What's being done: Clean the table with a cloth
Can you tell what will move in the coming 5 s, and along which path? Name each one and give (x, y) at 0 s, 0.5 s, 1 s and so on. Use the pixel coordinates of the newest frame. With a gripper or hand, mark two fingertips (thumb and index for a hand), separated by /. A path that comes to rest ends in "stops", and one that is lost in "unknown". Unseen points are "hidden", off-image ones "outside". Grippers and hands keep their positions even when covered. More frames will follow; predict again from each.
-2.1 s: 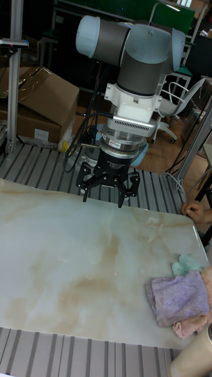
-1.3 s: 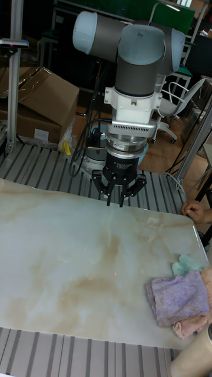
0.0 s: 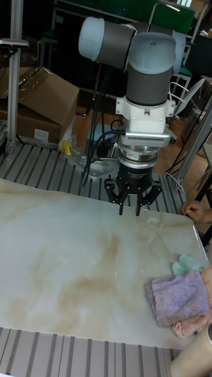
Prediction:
black two-finger gripper: (121, 214)/(137, 215) (127, 229)/(147, 231) (133, 239)/(153, 241) (141, 253)/(163, 254) (152, 267)/(175, 269) (161, 278)/(185, 280) (166, 285)/(191, 287) (168, 293)/(194, 294) (170, 301)/(196, 302) (172, 307)/(199, 308) (170, 302)/(188, 303)

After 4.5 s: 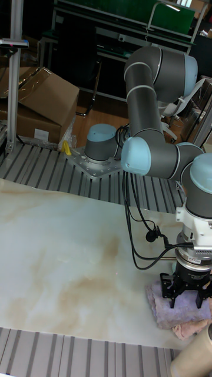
purple cloth: (178, 302) (174, 299) (170, 297) (167, 294) (168, 293) (168, 295) (168, 296) (168, 296) (165, 296) (160, 296) (157, 292)
black two-finger gripper: (172, 307)/(199, 308) (170, 302)/(188, 303) (168, 298)/(178, 298) (167, 292)/(173, 292) (169, 285)/(189, 283) (173, 290)/(202, 287) (174, 297)/(209, 293) (171, 305)/(205, 302) (167, 309)/(197, 306) (163, 310)/(186, 309) (163, 303)/(179, 302)

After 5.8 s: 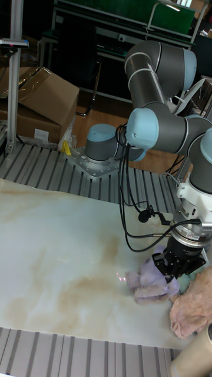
purple cloth: (153, 279) (139, 274) (125, 269) (110, 270) (97, 271) (87, 270) (77, 269) (67, 267) (60, 264) (55, 261) (52, 257)
black two-finger gripper: (168, 282)/(170, 282) (152, 277)/(155, 277) (137, 273)/(139, 272) (120, 275)/(122, 275) (103, 278)/(107, 277) (89, 277)/(94, 276) (74, 276)/(80, 275) (63, 272)/(69, 272) (56, 269)/(61, 269) (49, 266)/(55, 266) (46, 263)/(52, 262)

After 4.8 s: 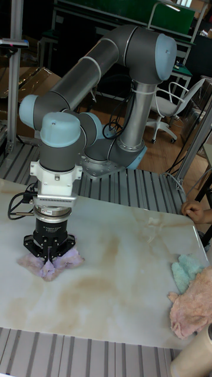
purple cloth: (51, 259) (54, 255) (56, 252) (60, 252) (63, 253) (69, 256) (76, 259) (78, 261) (82, 262) (93, 264) (100, 265)
black two-finger gripper: (45, 264)/(51, 264) (47, 260)/(53, 260) (49, 256)/(55, 255) (55, 255)/(60, 255) (61, 255)/(66, 255) (73, 256)/(78, 256) (87, 258)/(92, 257) (92, 258)/(97, 258) (98, 259)/(104, 258) (112, 261)/(118, 259) (120, 262)/(125, 261)

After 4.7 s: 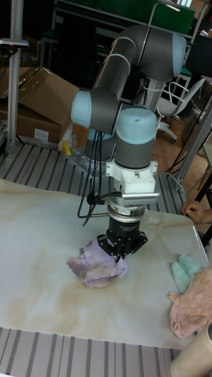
purple cloth: (97, 265) (101, 266) (105, 267) (101, 265) (97, 263) (93, 261) (85, 257) (77, 253) (69, 249) (60, 245) (51, 240)
black two-finger gripper: (118, 261)/(123, 260) (121, 263)/(127, 261) (125, 264)/(130, 263) (116, 263)/(122, 262) (108, 263)/(114, 262) (100, 262)/(106, 261) (89, 258)/(95, 257) (79, 254)/(85, 252) (69, 249)/(75, 248) (56, 244)/(61, 243) (43, 239)/(48, 237)
human hand: (187, 211)/(184, 214) (187, 211)/(185, 214) (188, 211)/(185, 214) (189, 210)/(186, 214) (190, 210)/(188, 214) stops

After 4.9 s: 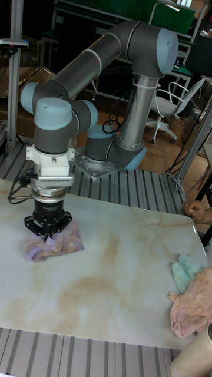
purple cloth: (54, 242) (40, 236) (37, 231) (35, 225) (39, 226) (43, 226) (45, 227) (46, 228) stops
black two-finger gripper: (45, 241)/(51, 239) (32, 231)/(38, 230) (32, 221)/(38, 220) (31, 211)/(37, 210) (37, 212)/(47, 211) (44, 213)/(59, 211) (46, 213)/(57, 211) (48, 212)/(55, 212) (55, 212)/(59, 212) (68, 213)/(70, 213) (77, 217)/(80, 217)
human hand: (190, 210)/(189, 214) (190, 211)/(188, 214) (190, 211)/(188, 214) (190, 211)/(188, 214) (190, 211)/(188, 214) (190, 211)/(188, 214) (192, 223)/(186, 225) (195, 235)/(184, 236) (189, 248)/(173, 248) (184, 258)/(166, 259) (198, 260)/(188, 264)

